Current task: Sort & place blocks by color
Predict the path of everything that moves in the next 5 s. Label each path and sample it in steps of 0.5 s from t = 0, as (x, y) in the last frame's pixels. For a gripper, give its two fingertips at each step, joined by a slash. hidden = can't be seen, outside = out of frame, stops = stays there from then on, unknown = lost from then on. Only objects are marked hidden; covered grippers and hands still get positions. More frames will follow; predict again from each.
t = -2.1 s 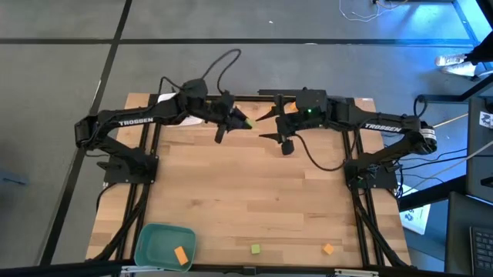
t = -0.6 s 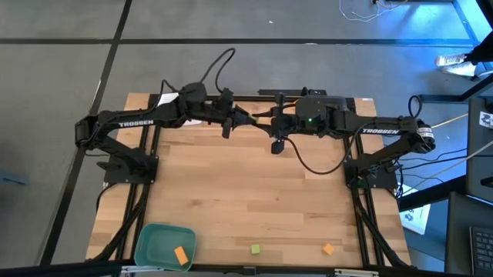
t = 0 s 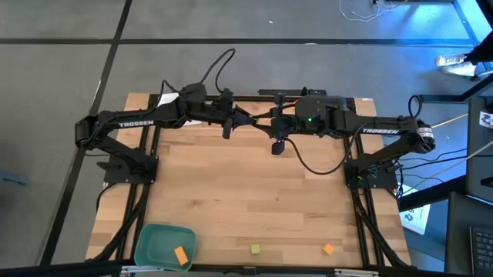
robot's right gripper: (252, 127)/(251, 120) (252, 122)/(253, 115) (254, 121)/(254, 114) (254, 127)/(254, 114) (255, 127)/(255, 115) (255, 127)/(255, 116) (254, 127)/(255, 116) (253, 126)/(253, 118) (252, 127)/(252, 118) (259, 117)/(260, 109) (289, 102)/(294, 96)

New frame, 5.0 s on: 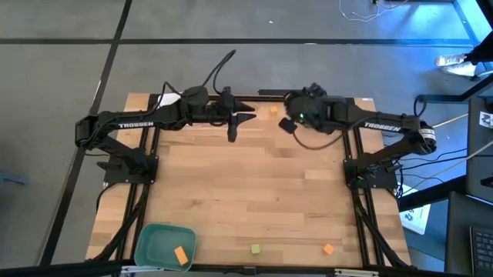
robot's left gripper: (255, 110)/(256, 115) (255, 110)/(256, 115) (255, 112)/(256, 117) (255, 112)/(256, 117) (250, 122)/(251, 127) (241, 157)/(239, 162) (236, 175)/(234, 180) (235, 182)/(233, 187) (235, 182)/(234, 187) stops
robot's right gripper: (289, 102)/(294, 96) (314, 105)/(319, 102) (317, 114)/(323, 112) (317, 117)/(325, 114) (302, 119)/(308, 114) (298, 164)/(295, 155) (310, 202)/(307, 193) (334, 232)/(335, 225) (337, 243)/(341, 236) (331, 248)/(337, 242) (328, 253)/(335, 246)

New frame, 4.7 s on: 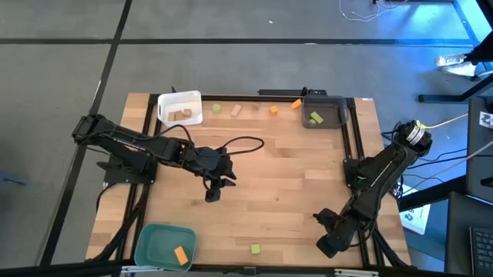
robot's left gripper: (237, 179)/(236, 184) (237, 179)/(236, 184) (237, 179)/(236, 184) (237, 179)/(236, 184) (237, 179)/(236, 184) (237, 179)/(236, 184) (237, 177)/(237, 182) (238, 176)/(237, 182) (238, 168)/(237, 174) (238, 158)/(237, 163) (237, 148)/(237, 153)
robot's right gripper: (330, 248)/(336, 242) (327, 254)/(333, 247) (327, 252)/(332, 246) (326, 251)/(331, 245) (324, 251)/(330, 243) (323, 253)/(330, 245) (323, 251)/(329, 244) (320, 244)/(323, 238) (292, 215)/(295, 210) (256, 183)/(257, 177) (241, 155)/(241, 148)

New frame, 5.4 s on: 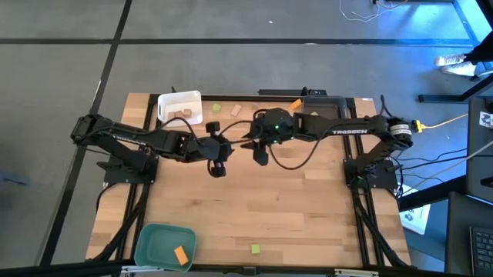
orange cube: (243, 142) (239, 157) (240, 162) stops
robot's left gripper: (234, 144)/(234, 149) (226, 138)/(227, 143) (224, 136)/(225, 141) (223, 137)/(224, 142) (219, 142)/(220, 147) (225, 155)/(225, 160) (236, 158)/(236, 162) (241, 157)/(242, 162) (242, 155)/(244, 160) (243, 155)/(245, 166) (246, 159)/(246, 169)
robot's right gripper: (241, 147)/(241, 141) (235, 161)/(236, 156) (238, 167)/(238, 161) (237, 166)/(238, 159) (249, 150)/(250, 143) (276, 150)/(277, 142) (280, 153)/(283, 146) (277, 152)/(279, 145) stops

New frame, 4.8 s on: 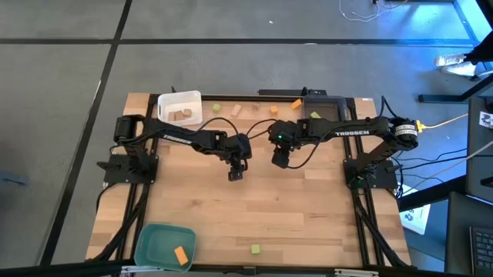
orange cube: (242, 164) (242, 164) hidden hidden hidden hidden hidden hidden hidden hidden (183, 240)
robot's left gripper: (246, 159)/(246, 169) (245, 161)/(245, 171) (244, 163)/(244, 173) (242, 164)/(242, 169) (224, 162)/(225, 167) (191, 183)/(192, 188) (171, 221)/(173, 226) (170, 245)/(172, 250) (171, 239)/(174, 247) (187, 218)/(192, 225) (199, 172)/(205, 177)
robot's right gripper: (274, 151)/(277, 144) (273, 151)/(276, 144) (272, 151)/(275, 144) (273, 151)/(275, 144) (272, 150)/(274, 143) (269, 149)/(272, 142) (261, 164)/(260, 157) (258, 163)/(258, 156) (258, 163)/(258, 156) (259, 150)/(260, 142) (260, 138)/(264, 132)

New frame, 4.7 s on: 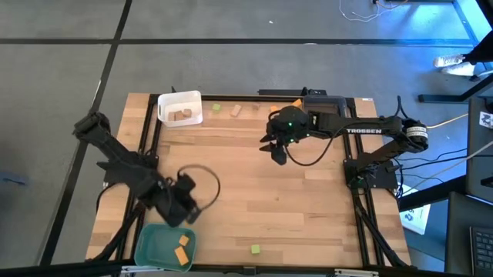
orange cube: (273, 110) (273, 110) hidden hidden hidden hidden hidden hidden (236, 131) (232, 138) (233, 140)
robot's left gripper: (192, 199)/(197, 205) (203, 161)/(209, 166) (214, 148)/(219, 153) (214, 147)/(219, 152) (214, 147)/(219, 152) (214, 147)/(219, 152) (214, 145)/(218, 152) (213, 127)/(215, 135) (226, 129)/(226, 138) (230, 132)/(229, 141) (232, 135)/(231, 144)
robot's right gripper: (259, 149)/(260, 142) (266, 119)/(271, 114) (274, 108)/(280, 104) (271, 112)/(277, 109) (271, 114)/(277, 110) (269, 113)/(273, 110) (259, 114)/(262, 110) (245, 123)/(244, 119) (237, 136)/(236, 132) (234, 144)/(231, 140) (234, 147)/(231, 142)

